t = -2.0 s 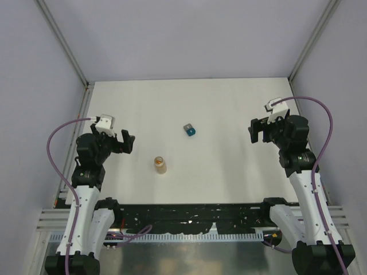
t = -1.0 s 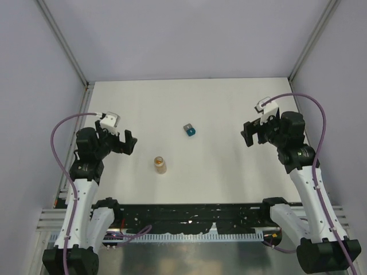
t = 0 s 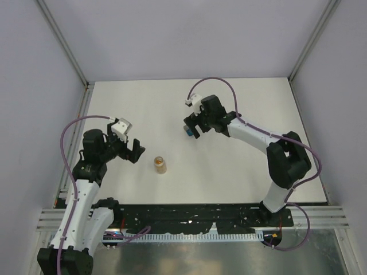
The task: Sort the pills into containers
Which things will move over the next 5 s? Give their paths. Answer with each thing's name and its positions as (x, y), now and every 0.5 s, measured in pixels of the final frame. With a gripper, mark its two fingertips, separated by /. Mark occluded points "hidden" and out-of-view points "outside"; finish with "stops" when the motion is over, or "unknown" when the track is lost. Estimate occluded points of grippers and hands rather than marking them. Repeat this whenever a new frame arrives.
grey and teal pill box: (190, 130) (190, 130) (190, 130) hidden (190, 131) (192, 139) (193, 146) (194, 148) stops
robot's left gripper: (128, 137)/(145, 148) (127, 138)/(144, 148) (127, 138)/(144, 148) (127, 137)/(144, 148) (137, 132)/(152, 145) (170, 133)/(176, 153) (188, 137)/(191, 155) (193, 142)/(194, 152) (195, 142)/(196, 149) (192, 133)/(198, 144) (190, 133)/(195, 151)
robot's right gripper: (192, 132)/(205, 120) (182, 134)/(195, 124) (186, 138)/(196, 130) (188, 136)/(195, 131) (190, 137)/(195, 129) (196, 149)/(197, 139) (196, 156)/(196, 146) (197, 157)/(197, 147) stops

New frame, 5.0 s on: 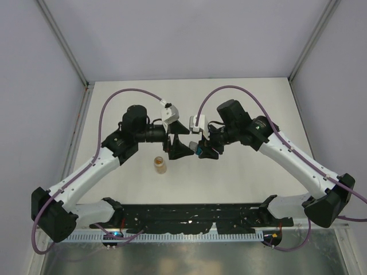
grey and teal pill box: (196, 148) (196, 150) (196, 150) (196, 151) (197, 152) (197, 154) (198, 158) stops
robot's left gripper: (190, 133)/(194, 152) (189, 133)/(194, 152) (189, 132)/(196, 149) (188, 124)/(198, 140) (186, 122)/(197, 136) (163, 114)/(177, 126) (150, 132)/(163, 147) (146, 139)/(159, 155) (148, 145)/(160, 160) (154, 153)/(165, 168) (158, 158)/(164, 167)
robot's right gripper: (199, 156)/(200, 147) (199, 158)/(200, 148) (200, 158)/(200, 148) (200, 160)/(200, 150) (200, 161)/(201, 151) (203, 160)/(204, 150) (202, 167)/(203, 159) (201, 165)/(202, 157) (202, 168)/(205, 154) (200, 161)/(205, 143) (201, 160)/(207, 142)

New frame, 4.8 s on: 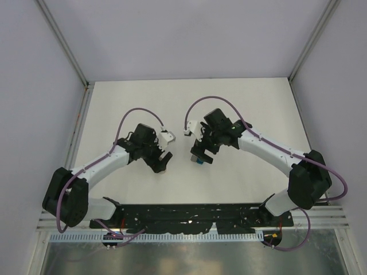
clear pill bottle: (161, 166) (169, 156) (178, 146) (185, 139) (186, 142) (187, 145) (188, 147) (189, 147) (192, 138) (191, 137) (188, 145)
orange-topped bottle cap: hidden hidden hidden hidden hidden hidden (179, 144) (181, 142) (183, 132) (183, 131) (179, 141)
robot's left gripper: (156, 156)/(165, 169) (162, 155)/(167, 163) (176, 138)/(180, 146) (183, 132)/(186, 139) (185, 131)/(188, 138) (177, 132)/(182, 151) (177, 136)/(179, 154) (182, 142)/(183, 149) (183, 134)/(186, 139) (179, 129)/(188, 133) (176, 136)/(178, 156)
robot's right gripper: (201, 160)/(206, 142) (201, 161)/(206, 143) (189, 150)/(193, 129) (187, 151)/(190, 131) (186, 149)/(187, 136) (190, 153)/(190, 140) (194, 162)/(193, 150) (195, 160)/(195, 148) (195, 152)/(198, 139) (194, 144)/(199, 132) (193, 159)/(194, 147)

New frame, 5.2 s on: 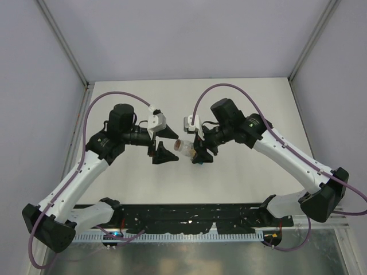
clear pill bottle: (186, 148) (188, 150) (190, 140) (190, 133) (189, 138) (188, 148) (189, 143) (191, 138) (190, 139) (188, 144) (187, 148)
orange-topped bottle cap: (178, 145) (179, 146) (182, 135) (183, 128) (182, 133) (180, 144) (181, 139) (183, 133) (183, 135) (181, 141) (180, 144)
robot's left gripper: (179, 138)/(179, 158) (182, 143)/(182, 152) (182, 134)/(186, 139) (178, 127)/(189, 134) (176, 132)/(180, 153) (183, 138)/(183, 156) (184, 139)/(186, 147) (185, 134)/(189, 138) (181, 134)/(191, 145) (177, 133)/(180, 158) (184, 136)/(184, 154)
robot's right gripper: (193, 161)/(192, 149) (193, 163)/(193, 151) (195, 153)/(197, 141) (193, 144)/(198, 132) (194, 155)/(195, 142) (194, 161)/(193, 149) (194, 158)/(195, 146) (196, 151)/(199, 139) (195, 149)/(198, 137) (194, 159)/(195, 147) (194, 163)/(193, 150)

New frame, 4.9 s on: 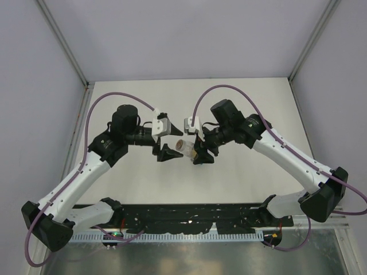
clear pill bottle: (187, 149) (189, 142) (190, 138) (190, 135) (193, 132) (195, 134) (202, 137) (204, 138) (206, 139) (208, 139) (209, 142)
orange-topped bottle cap: (180, 145) (181, 137) (183, 132) (183, 129) (179, 129) (168, 126) hidden hidden (157, 145) stops
robot's left gripper: (183, 135)/(184, 155) (185, 138)/(187, 144) (183, 128)/(188, 131) (182, 128)/(187, 130) (177, 130)/(182, 132) (165, 125)/(171, 128) (158, 133)/(164, 135) (153, 144)/(160, 145) (153, 145)/(161, 147) (151, 145)/(162, 147) (155, 135)/(169, 138)
robot's right gripper: (194, 163)/(193, 150) (194, 157)/(195, 144) (195, 146)/(198, 134) (194, 146)/(198, 134) (195, 144)/(199, 133) (199, 147)/(203, 135) (205, 149)/(210, 137) (209, 152)/(213, 141) (209, 152)/(214, 141) (211, 152)/(215, 141) (212, 156)/(216, 145)

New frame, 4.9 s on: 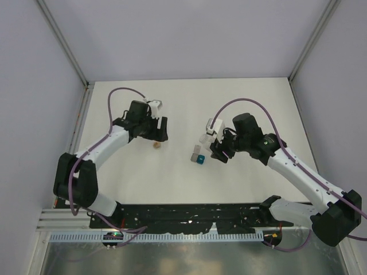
clear pill bottle: (209, 142) (208, 141) (206, 140) (206, 139) (206, 139) (205, 140) (202, 136) (201, 134) (200, 133) (200, 132) (203, 132)
robot's left gripper: (154, 135)/(168, 138) (178, 134)/(187, 143) (196, 135)/(202, 143) (201, 136)/(206, 140) (203, 137)/(206, 140) (202, 136)/(203, 138) (196, 128)/(196, 130) (194, 127)/(194, 129) (192, 126)/(192, 127) (191, 126)/(191, 129) (180, 117)/(183, 122)
robot's right gripper: (212, 156)/(216, 145) (208, 157)/(212, 146) (207, 154)/(211, 143) (206, 154)/(210, 143) (207, 154)/(210, 143) (206, 152)/(212, 136) (202, 145)/(208, 128) (199, 144)/(204, 128) (199, 143)/(203, 130) (201, 141)/(204, 129) (205, 141)/(210, 130)

